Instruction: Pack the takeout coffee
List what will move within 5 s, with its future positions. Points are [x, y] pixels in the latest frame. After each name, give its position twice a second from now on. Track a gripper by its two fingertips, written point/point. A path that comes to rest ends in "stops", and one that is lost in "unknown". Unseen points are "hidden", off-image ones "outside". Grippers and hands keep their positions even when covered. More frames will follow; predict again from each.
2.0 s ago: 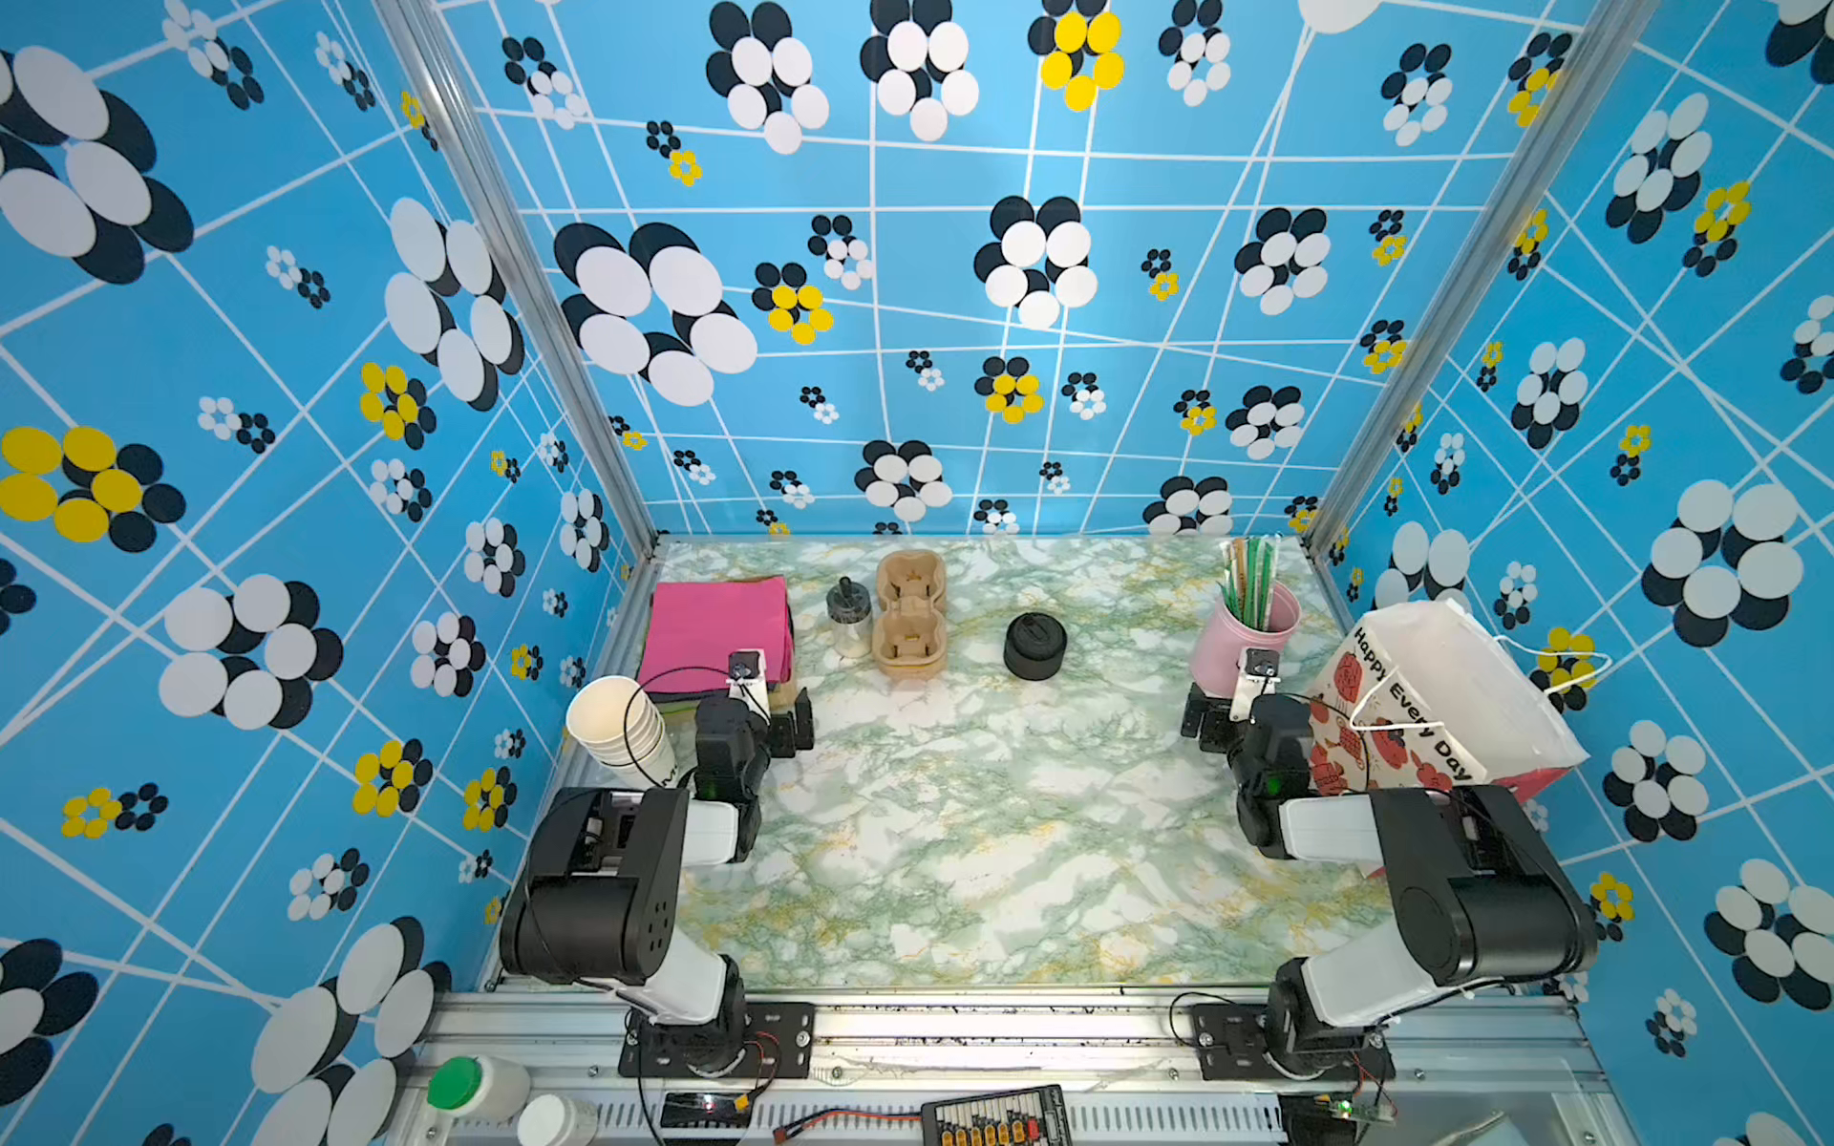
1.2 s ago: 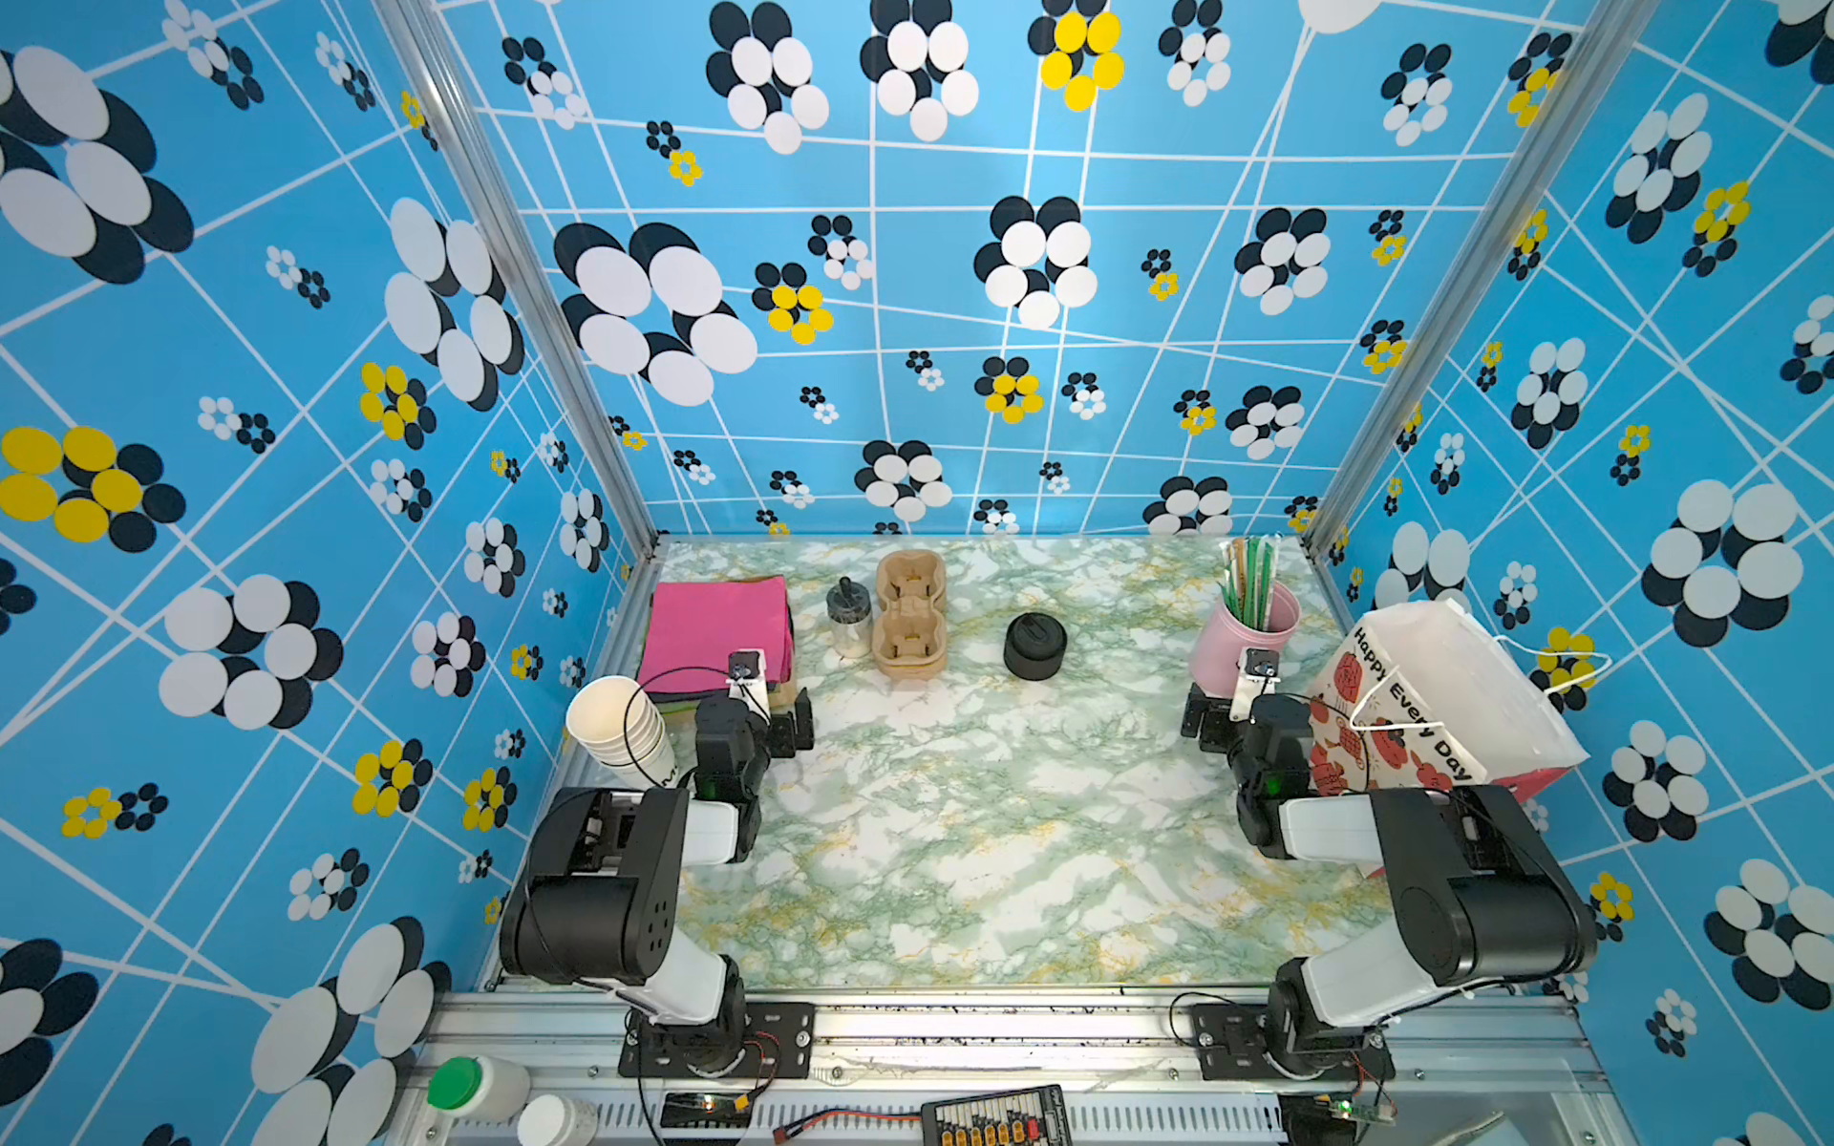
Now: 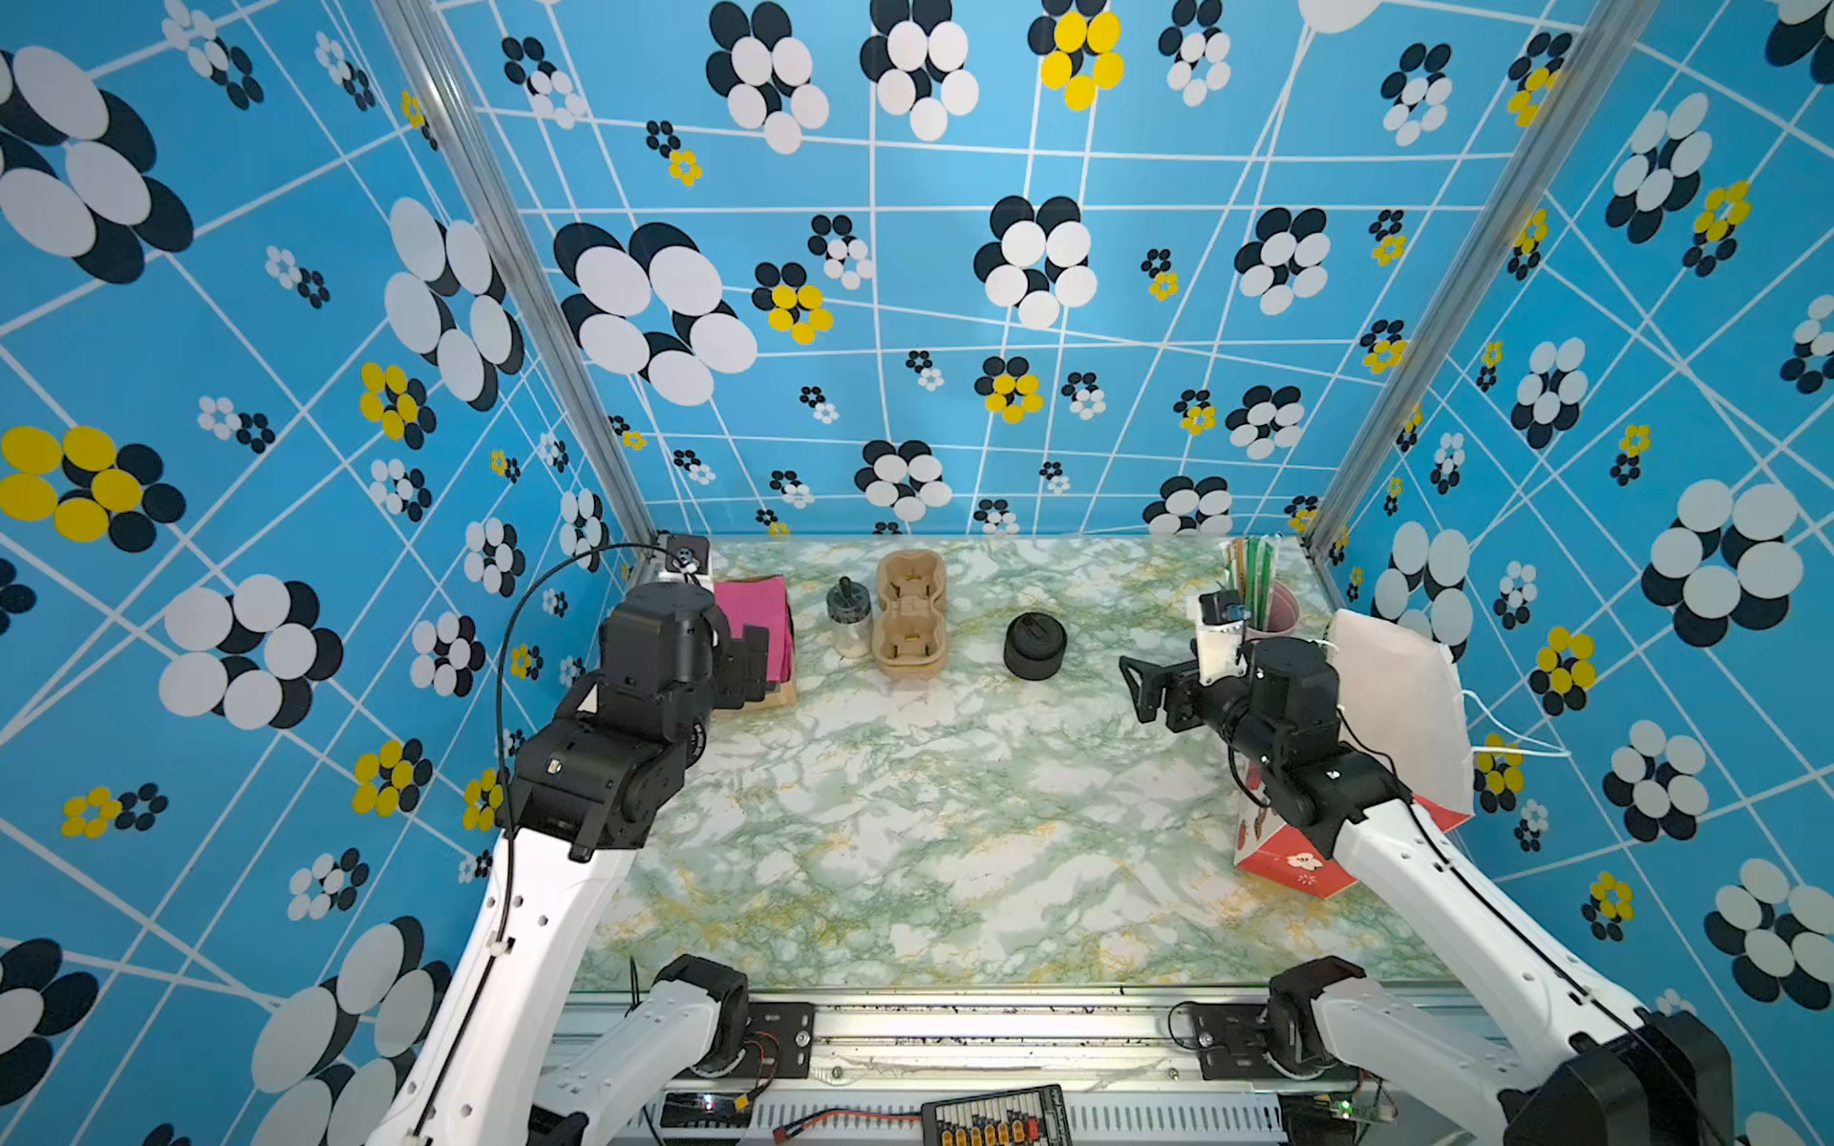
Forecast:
red and white paper bag: [1364, 751] [1364, 756] [1333, 801] [1310, 834] stops
robot's left gripper: [648, 626]/[744, 632] [665, 682]/[751, 687] [688, 681]/[773, 684] [715, 680]/[794, 681] [728, 672]/[805, 674] [786, 662]/[858, 676] [812, 658]/[881, 677] [816, 659]/[885, 679] stops
robot's right gripper: [1122, 662]/[1189, 645] [1115, 678]/[1182, 657] [1128, 674]/[1197, 659] [1094, 720]/[1157, 706] [1134, 694]/[1204, 689] [1300, 732]/[1368, 788] [1379, 783]/[1425, 870] [1401, 814]/[1445, 905] [1417, 835]/[1463, 929] [1393, 833]/[1432, 923] [1399, 848]/[1424, 909]

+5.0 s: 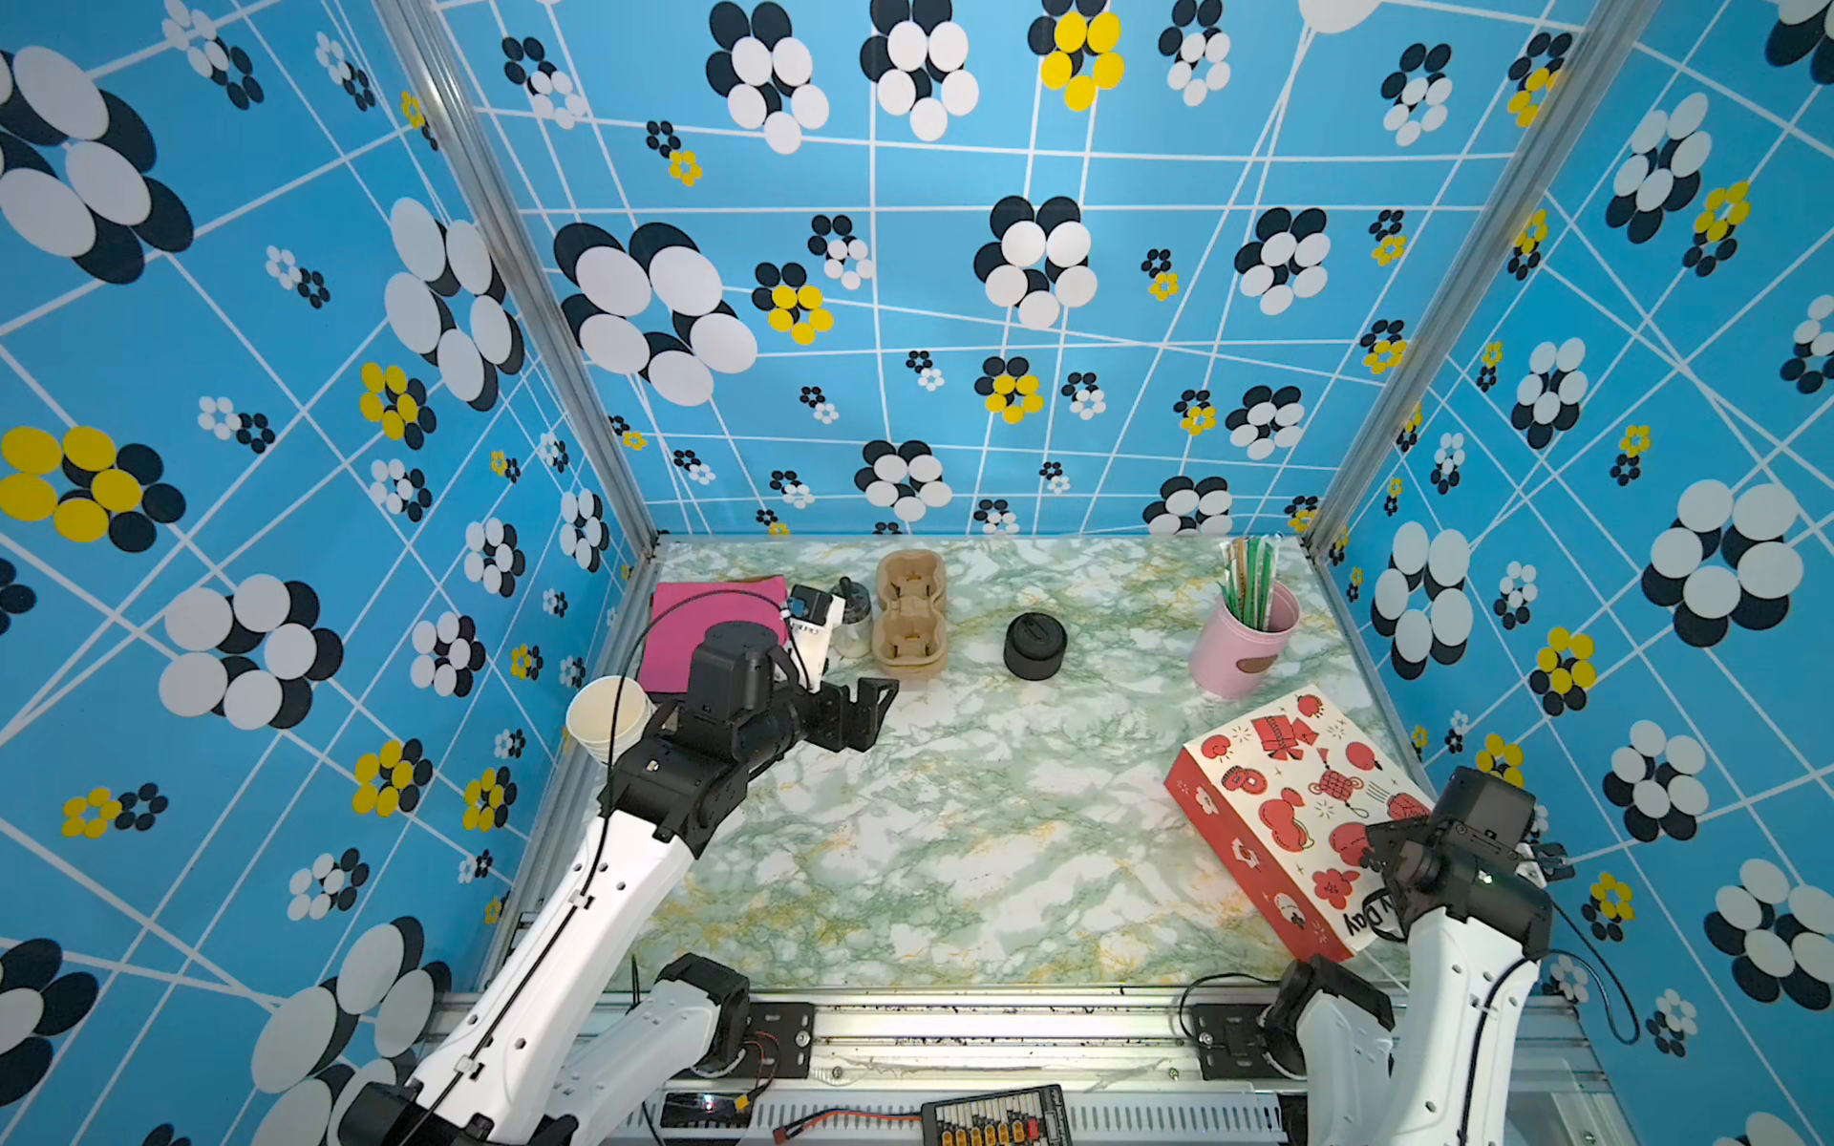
red and white paper bag: [1304, 828] [1295, 805] [1295, 805] [1295, 805] [1295, 805] [1307, 800] [1328, 790] [1350, 779] [1351, 766] [1352, 753] [1353, 748]
robot's right gripper: [1398, 845]/[1425, 911] [1420, 871]/[1421, 874] [1436, 826]/[1448, 848] [1471, 836]/[1511, 921] [1456, 884]/[1473, 933] [1473, 873]/[1474, 875] [1477, 752]/[1479, 754] [1471, 661]/[1473, 661] [1309, 607]/[1311, 607] [1319, 633]/[1339, 627] [1257, 660]/[1328, 641]

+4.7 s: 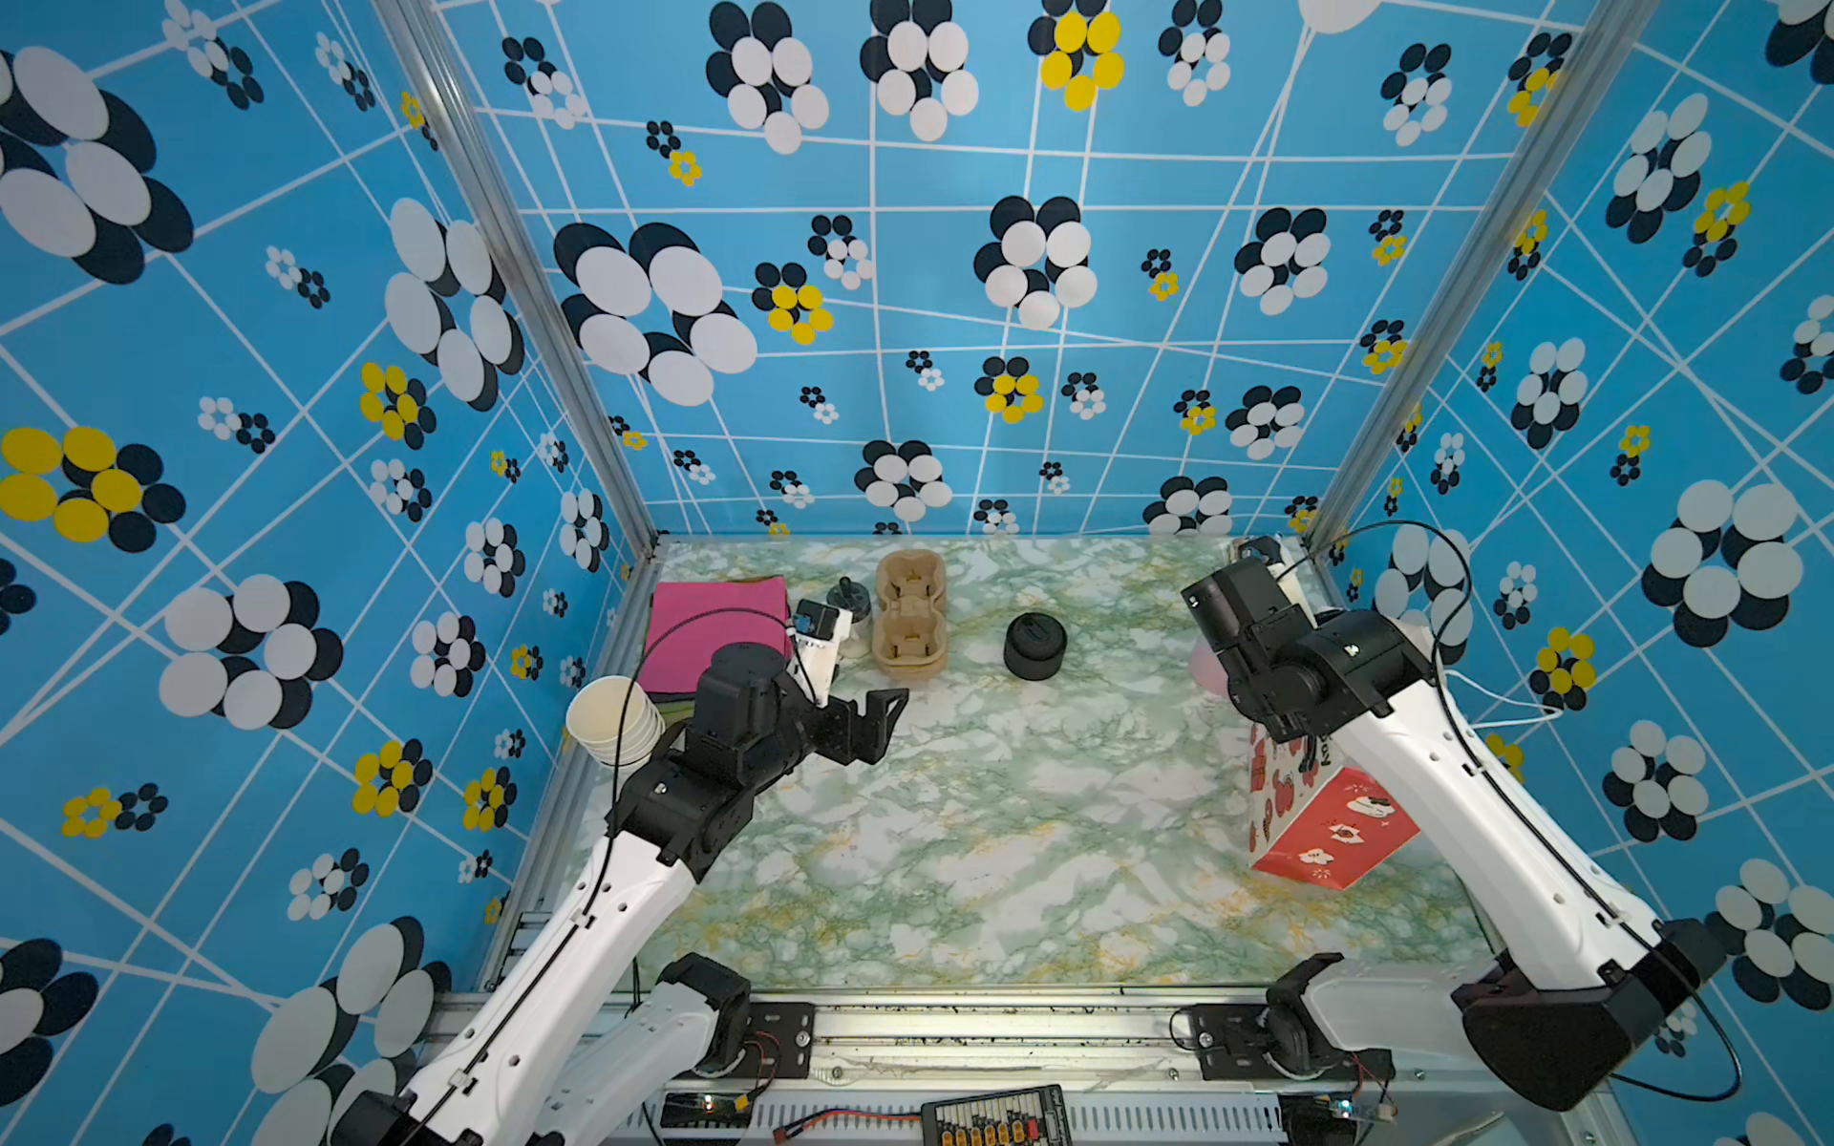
robot's left gripper: [840, 669]/[906, 694] [830, 672]/[900, 696] [779, 674]/[859, 690] [633, 673]/[717, 664] [628, 699]/[688, 690] [623, 695]/[665, 692] [630, 695]/[655, 693] [641, 698]/[644, 698] [630, 687]/[634, 687] [613, 667]/[617, 667] [673, 609]/[677, 609]
robot's right gripper: [1305, 644]/[1343, 633] [1234, 669]/[1321, 646] [1191, 643]/[1285, 627] [1081, 669]/[1153, 653] [1036, 703]/[1102, 680] [1022, 713]/[1085, 688] stops

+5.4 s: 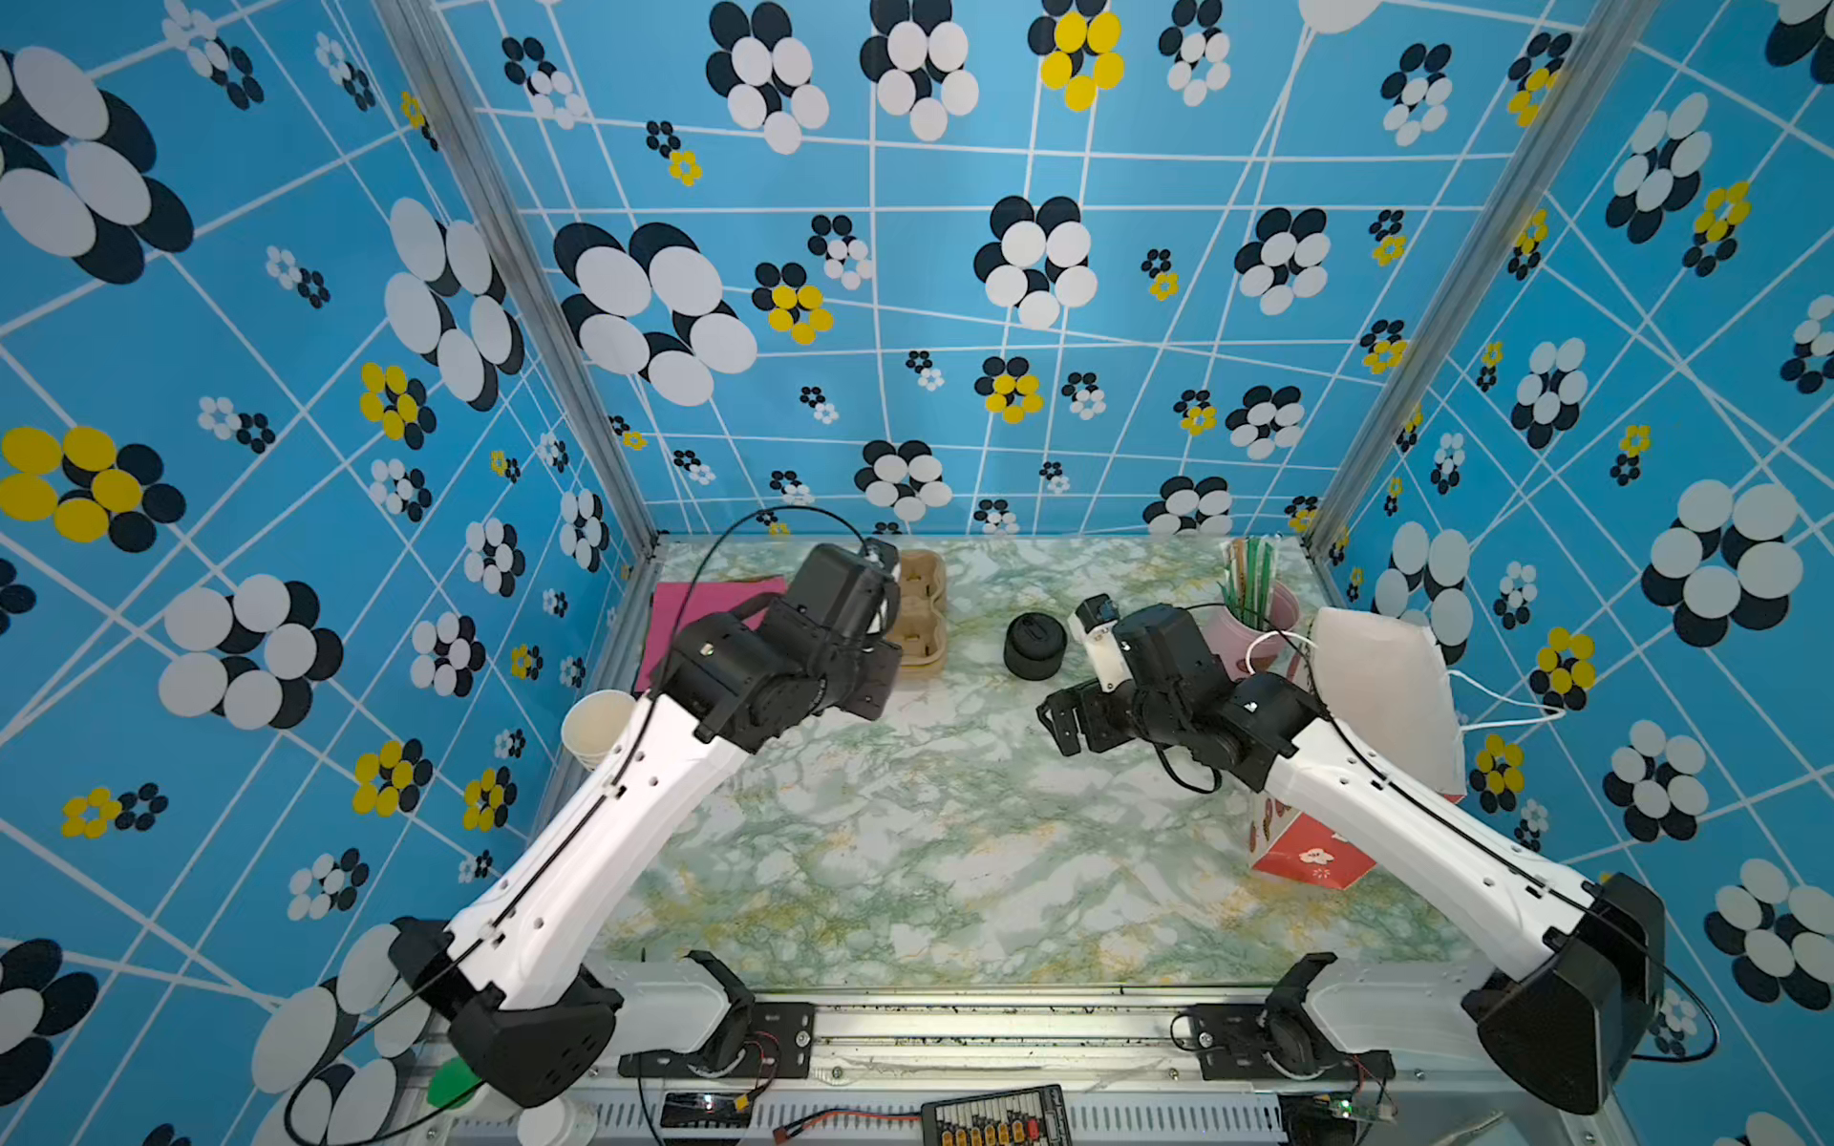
robot's left gripper: [866, 659]/[870, 660] [1003, 762]/[1006, 764] [1051, 797]/[1054, 799] [1066, 825]/[1071, 829] [1059, 801]/[1101, 842] [1042, 747]/[1109, 806] [998, 732]/[1065, 783] [922, 714]/[993, 750] [849, 724]/[924, 750] [839, 741]/[913, 766] [842, 743]/[915, 767]
robot's right gripper: [1040, 713]/[1107, 687] [1091, 711]/[1165, 686] [1111, 726]/[1187, 703] [1138, 776]/[1214, 755] [1141, 786]/[1218, 770] [1173, 800]/[1255, 799] [1207, 816]/[1293, 818] [1187, 782]/[1272, 789] [1050, 670]/[1122, 657] [1001, 640]/[1059, 619] [1015, 632]/[1066, 614]

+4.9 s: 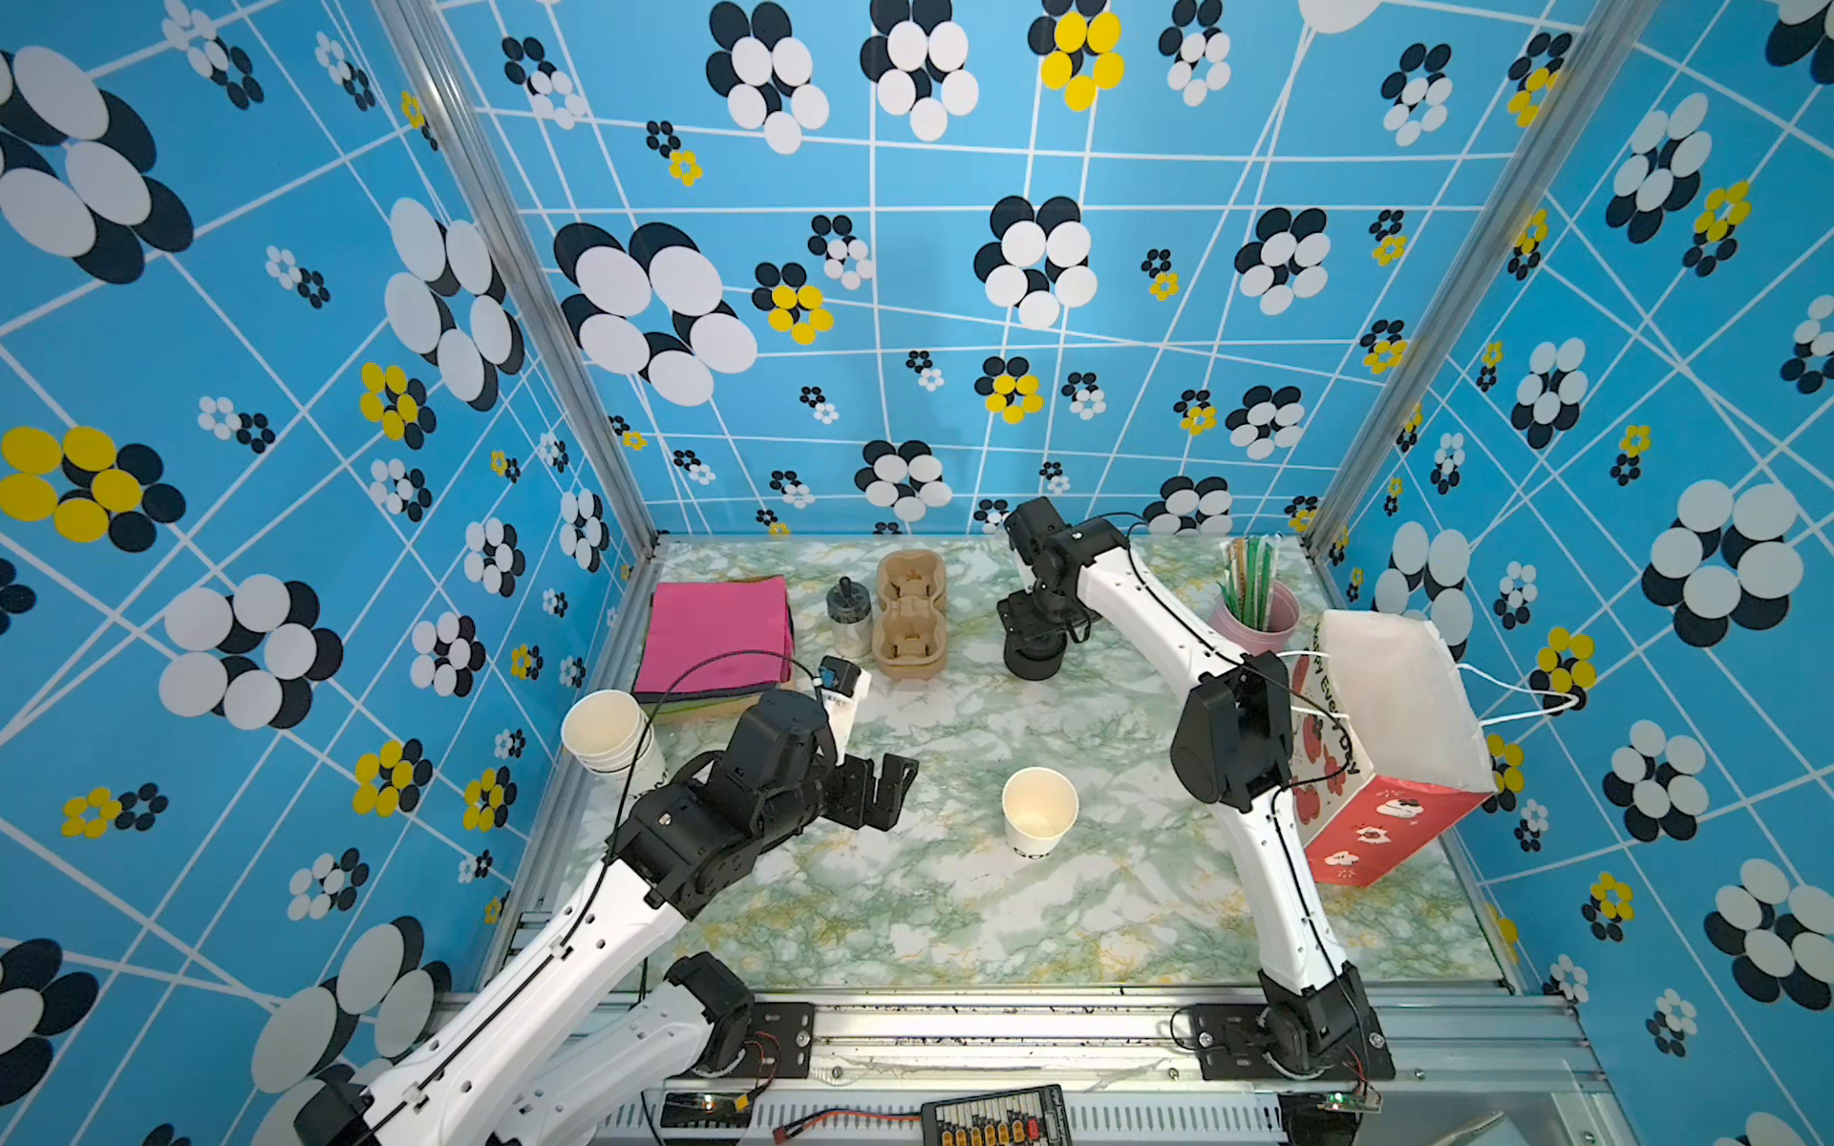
black cup lid: [1035, 639] [1035, 639] [1035, 639] [1035, 638] [1036, 636] [1037, 634] [1039, 621] [1047, 606] [1053, 646] [1055, 751] [1045, 779]
robot's left gripper: [842, 743]/[915, 767] [841, 746]/[915, 768] [841, 748]/[914, 770] [840, 753]/[913, 775] [840, 753]/[913, 775] [839, 753]/[912, 774] [839, 753]/[912, 774] [841, 754]/[914, 776] [854, 752]/[923, 777] [874, 746]/[939, 774] [888, 761]/[947, 794]
robot's right gripper: [1015, 636]/[1068, 618] [1010, 638]/[1056, 621] [1012, 639]/[1061, 620] [1018, 636]/[1066, 620] [1019, 642]/[1062, 628] [1020, 641]/[1060, 628] [1020, 626]/[1060, 613] [1032, 607]/[1073, 594] [1036, 658]/[1082, 638] [1036, 772]/[1082, 748] [1020, 795]/[1065, 771]

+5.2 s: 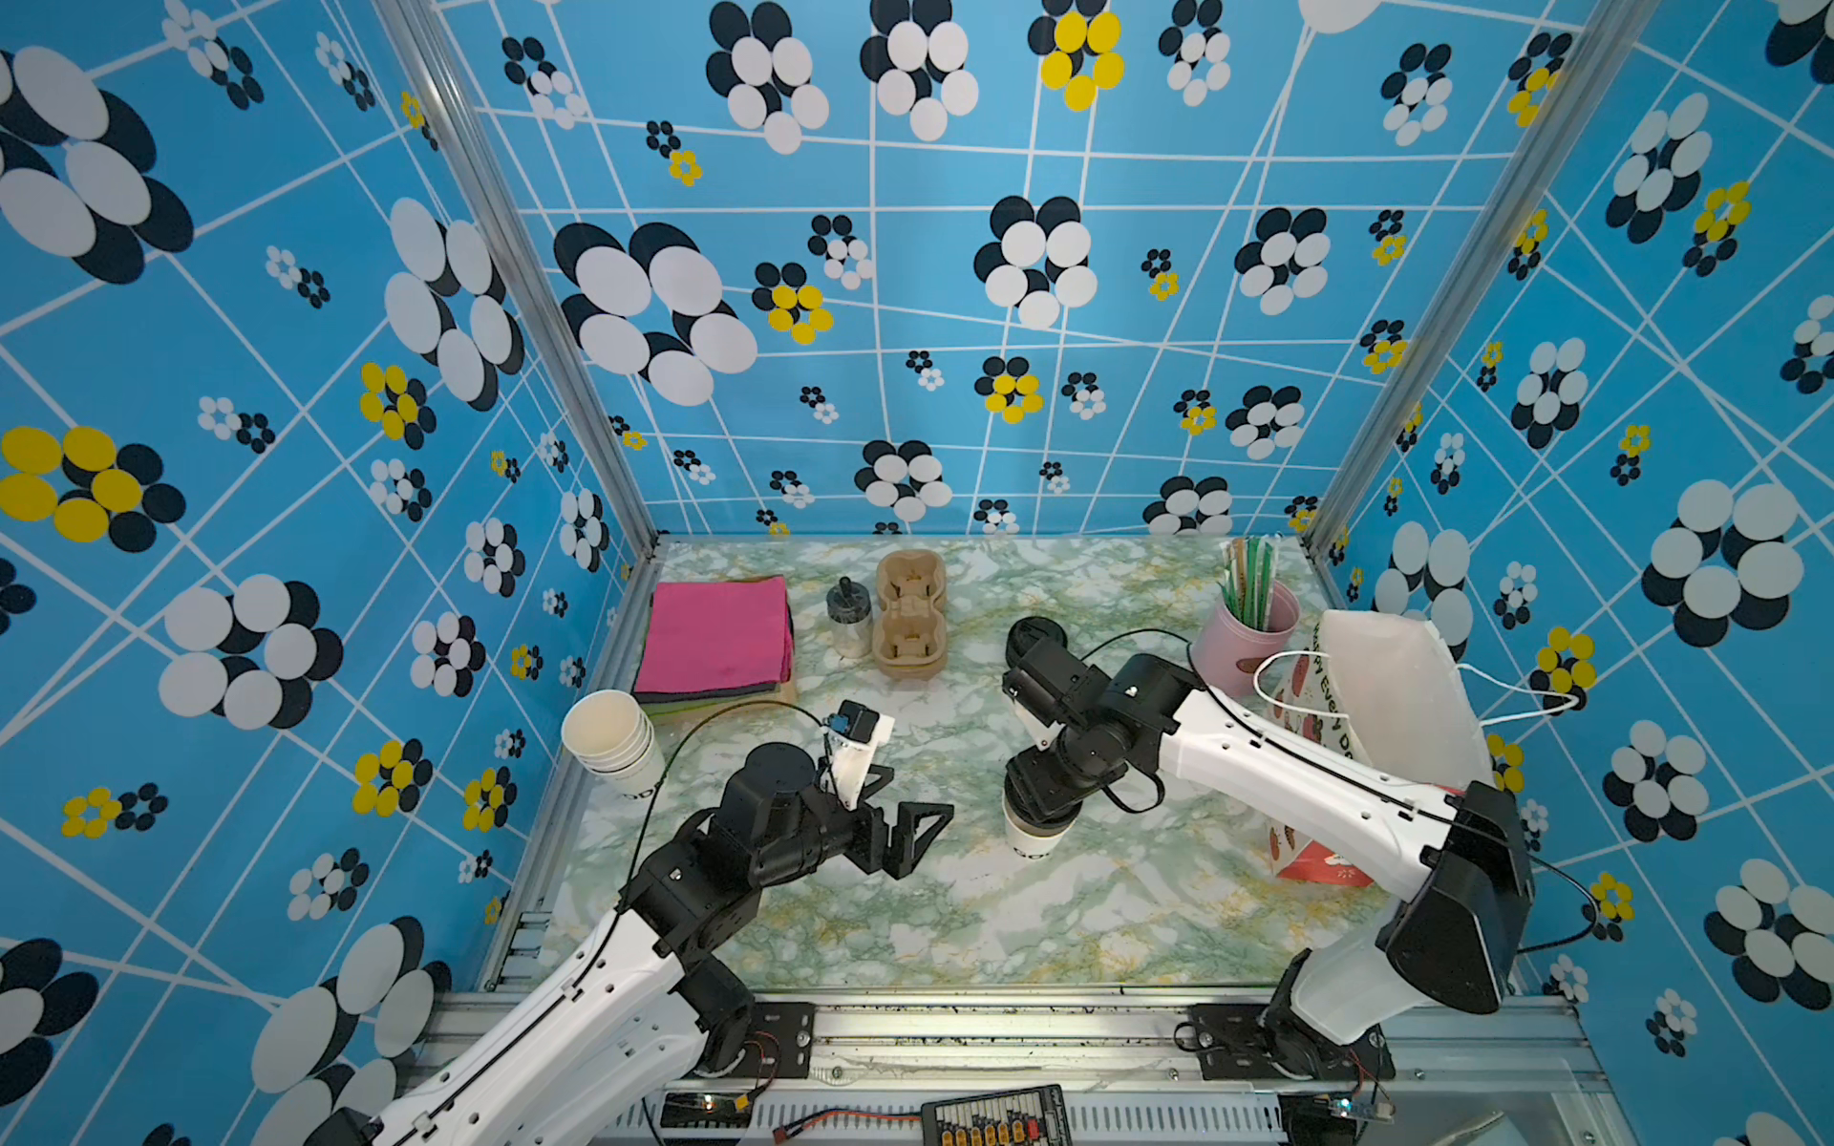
robot's left gripper: [895, 774]/[951, 811] [915, 772]/[967, 823] [914, 772]/[967, 822] [914, 772]/[969, 821] [912, 771]/[969, 816] [908, 769]/[967, 812] [912, 783]/[972, 813] [945, 785]/[993, 797] [975, 781]/[1006, 786] [991, 780]/[1008, 782] [1002, 783]/[1009, 784]

